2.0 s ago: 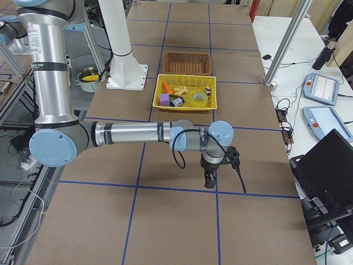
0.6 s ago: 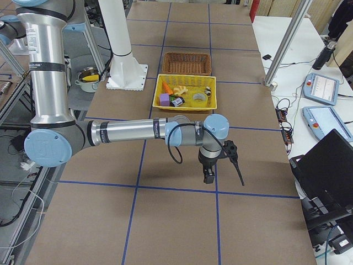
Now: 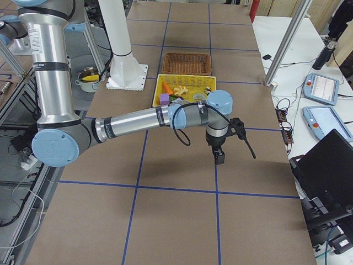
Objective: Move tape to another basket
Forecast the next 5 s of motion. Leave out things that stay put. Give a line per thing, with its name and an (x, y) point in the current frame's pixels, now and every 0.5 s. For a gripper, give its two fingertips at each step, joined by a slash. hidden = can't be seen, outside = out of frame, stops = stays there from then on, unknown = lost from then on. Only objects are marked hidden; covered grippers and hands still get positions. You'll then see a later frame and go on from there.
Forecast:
yellow tape roll: (199, 99) (199, 99) hidden (199, 99) (199, 99) (199, 99) (199, 99) (199, 99) (199, 99) (203, 84) (206, 69)
robot's right gripper: (210, 145)/(217, 162) (211, 139)/(219, 156) (213, 112)/(223, 125) (208, 89)/(217, 99) (198, 92)/(207, 101) (197, 95)/(207, 103) (198, 96)/(207, 104) (197, 97)/(206, 105) (198, 101)/(204, 107) (204, 96)/(206, 98) (207, 77)/(209, 79)

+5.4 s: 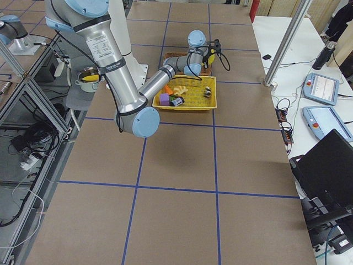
yellow tape roll: (210, 56) (199, 39) (192, 30) (185, 23) (181, 18) (181, 15) (181, 14) (181, 15) (181, 15) (180, 17) (179, 18)
robot's left gripper: outside outside (212, 9)/outside (201, 11)/outside (189, 13)/outside (186, 12)/outside (184, 11)/outside (180, 14)/(185, 0) (179, 14)/(184, 2) (178, 11)/(179, 7) (178, 13)/(180, 9)
robot's right gripper: (206, 62)/(207, 65) (199, 46)/(199, 49) (193, 34)/(193, 38) (184, 29)/(184, 33) (180, 23)/(180, 27) (182, 22)/(182, 26) (182, 22)/(182, 26) (181, 22)/(181, 26) (181, 22)/(181, 26) (182, 16)/(180, 30) (188, 29)/(187, 46)

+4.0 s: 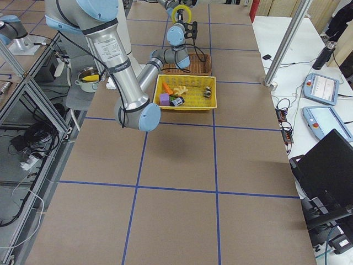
yellow tape roll: (181, 15) (180, 17) (179, 18) (182, 26) (188, 37) (187, 45) (187, 54) (187, 63) (189, 67) stops
robot's left gripper: (179, 14)/(184, 2) (178, 11)/(179, 7) (178, 13)/(180, 9) (186, 25)/(187, 23) (189, 36)/(190, 35) (189, 44)/(190, 43) (186, 53)/(186, 54) (187, 63)/(188, 64) (185, 53)/(186, 58) (188, 28)/(187, 34) (197, 7)/(196, 14)
robot's right gripper: (181, 22)/(181, 26) (182, 16)/(180, 30) (188, 29)/(187, 46) (207, 53)/(207, 70) (234, 73)/(238, 90) (241, 102)/(251, 115) (231, 119)/(242, 132) (226, 124)/(236, 137) (221, 123)/(230, 137) (216, 129)/(224, 143) (213, 132)/(221, 147)

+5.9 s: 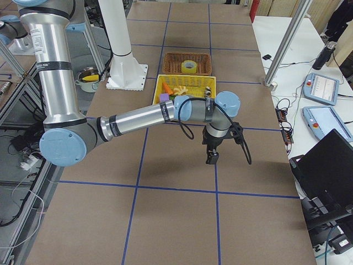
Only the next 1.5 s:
robot's right gripper: (204, 144)/(208, 162) (197, 156)/(199, 174) (195, 163)/(196, 182) (194, 165)/(194, 184)

